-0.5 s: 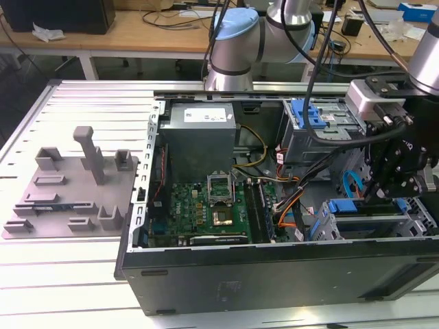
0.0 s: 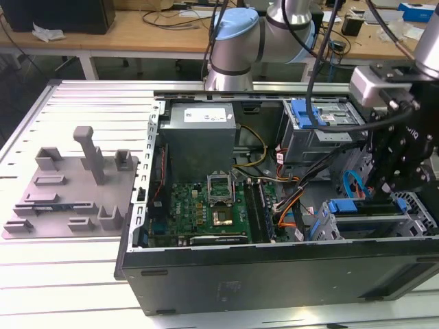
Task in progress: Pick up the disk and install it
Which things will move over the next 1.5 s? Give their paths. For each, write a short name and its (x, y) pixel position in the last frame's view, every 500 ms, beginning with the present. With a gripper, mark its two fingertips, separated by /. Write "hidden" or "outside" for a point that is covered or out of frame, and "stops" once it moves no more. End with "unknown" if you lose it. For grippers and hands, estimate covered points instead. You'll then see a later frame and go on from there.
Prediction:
gripper: (373, 184)/(380, 195) (377, 173)/(384, 183) (379, 168)/(385, 178) (379, 168)/(385, 178)

